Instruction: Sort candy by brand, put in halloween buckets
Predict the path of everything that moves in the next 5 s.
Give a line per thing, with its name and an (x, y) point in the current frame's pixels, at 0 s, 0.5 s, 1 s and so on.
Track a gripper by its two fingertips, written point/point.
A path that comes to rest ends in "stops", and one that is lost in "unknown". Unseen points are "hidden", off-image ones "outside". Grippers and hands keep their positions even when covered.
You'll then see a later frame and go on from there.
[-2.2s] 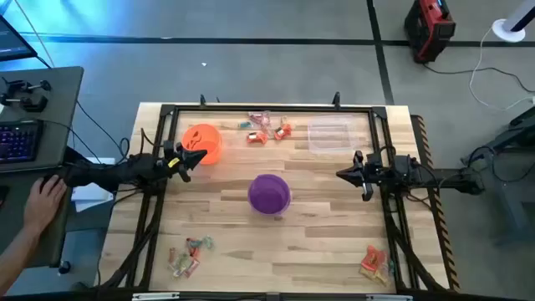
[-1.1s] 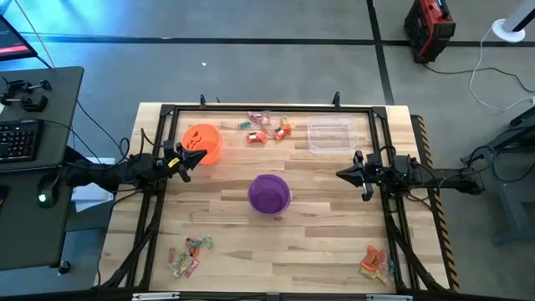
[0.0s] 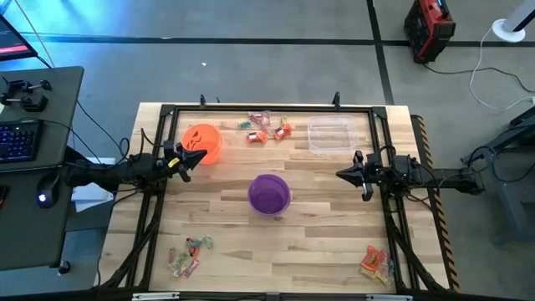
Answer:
robot's left gripper: (207, 152)/(207, 152) (207, 152)/(207, 152) (198, 130)/(198, 130) (231, 103)/(231, 103) (240, 111)/(242, 113) (242, 119)/(247, 123) (241, 122)/(246, 126) (246, 110)/(247, 111) (227, 117)/(227, 117) (198, 144)/(198, 144) (199, 140)/(205, 143)

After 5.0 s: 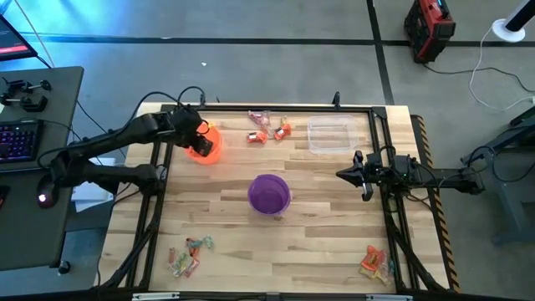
teal wrapped candy: (200, 243) (200, 243) (200, 243) hidden hidden hidden hidden hidden hidden hidden (204, 150)
robot's left gripper: (199, 140)/(205, 143) (197, 186)/(197, 193) (199, 235)/(191, 243) (211, 244)/(204, 250) (213, 244)/(208, 249) (217, 204)/(217, 204) (200, 147)/(201, 148) (200, 141)/(205, 148) (231, 173)/(234, 181) (248, 132)/(255, 139) (259, 116)/(261, 124)

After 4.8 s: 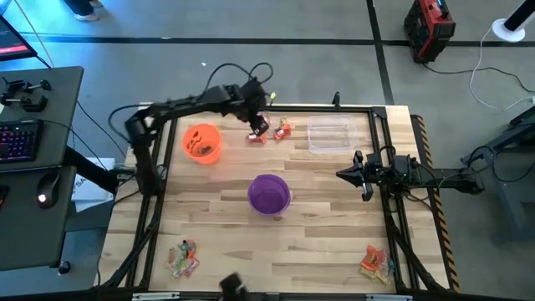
pink clear-wrapped candy: (265, 123) (265, 123) (265, 123) hidden (264, 109) hidden hidden hidden (198, 150) stops
robot's left gripper: (257, 116)/(262, 123) (262, 118)/(261, 126) (269, 123)/(267, 130) (266, 128)/(266, 129) (264, 107)/(264, 107) (221, 134)/(221, 134) (202, 135)/(203, 136) (201, 137)/(208, 142) (199, 140)/(208, 142) (235, 130)/(238, 134) (228, 131)/(229, 136)
robot's right gripper: (337, 174)/(337, 174) (337, 174)/(337, 174) (337, 174)/(337, 174) (337, 174)/(337, 174) (337, 174)/(337, 174) (337, 174)/(337, 174) (337, 174)/(337, 174) (337, 174)/(337, 174) (337, 174)/(337, 174) (337, 174)/(337, 174) (355, 135)/(355, 135)

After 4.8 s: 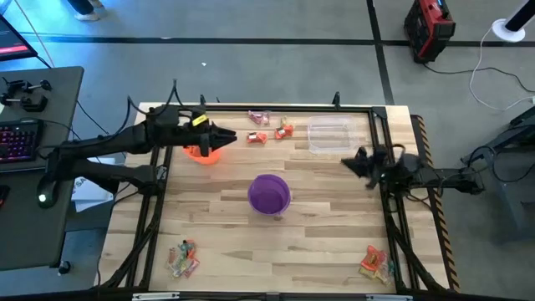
pink clear-wrapped candy: (380, 258) (380, 258) (380, 258) (380, 258) (380, 258) (380, 258) hidden hidden (380, 258) (380, 257) (364, 246)
red candy packet: (371, 258) (371, 258) (371, 258) (371, 258) (371, 258) (372, 260) (371, 264) (369, 265) (369, 265) (368, 266) (363, 266)
robot's left gripper: (235, 134)/(236, 138) (213, 132)/(214, 138) (217, 158)/(218, 165) (217, 161)/(217, 168) (219, 157)/(219, 164) (219, 155)/(219, 161) (219, 154)/(220, 160) (219, 151)/(220, 158) (219, 151)/(220, 158) (219, 151)/(220, 158) (219, 144)/(219, 151)
robot's right gripper: (342, 158)/(342, 158) (345, 135)/(345, 135) (326, 202)/(326, 202) (367, 250)/(376, 243) (380, 260)/(385, 252) (380, 264)/(384, 256) (384, 263)/(384, 262) (375, 255)/(376, 254) (377, 256)/(383, 247) (381, 252)/(385, 247) (368, 247)/(368, 247)

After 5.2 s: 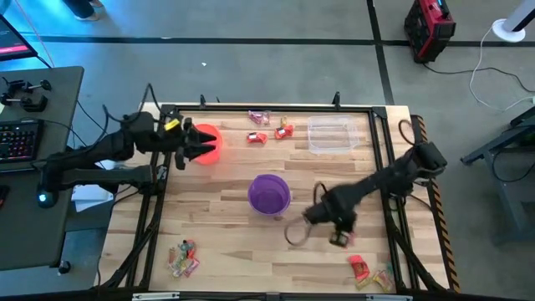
pink clear-wrapped candy: (349, 237) hidden (214, 142) (203, 144) stops
robot's left gripper: (216, 138)/(215, 146) (198, 117)/(195, 125) (202, 109)/(201, 117) (203, 109)/(202, 117) (203, 110)/(203, 118) (215, 133)/(215, 140) (191, 224)/(189, 233) (190, 238)/(186, 247) (194, 239)/(189, 248) (191, 244)/(188, 249) (191, 243)/(191, 243)
robot's right gripper: (347, 228)/(347, 228) (258, 151)/(258, 151) (217, 131)/(217, 131) (204, 132)/(204, 132) (214, 128)/(220, 121) (274, 143)/(279, 134) (317, 161)/(324, 155) stops

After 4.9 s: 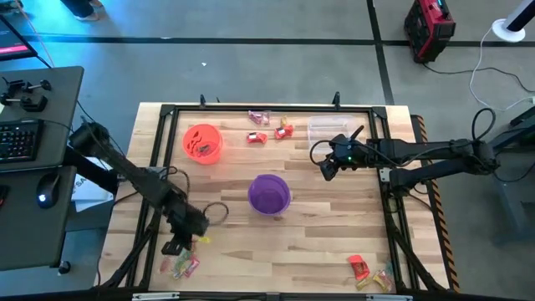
teal wrapped candy: hidden (219, 156) hidden hidden hidden hidden (203, 145) stops
robot's left gripper: (190, 249)/(190, 249) (217, 164)/(217, 164) (199, 130)/(199, 130) (198, 132)/(203, 135) (224, 120)/(229, 124) (258, 113)/(264, 116) (265, 111)/(269, 113) (268, 109)/(268, 109) (269, 117)/(269, 117) (258, 130)/(258, 130) (242, 135)/(242, 135)
robot's right gripper: (318, 163)/(325, 157) (313, 160)/(321, 155) (309, 152)/(317, 148) (309, 150)/(317, 147) (298, 133)/(305, 133) (291, 111)/(297, 111) (293, 108)/(300, 108) (296, 103)/(303, 105) stops

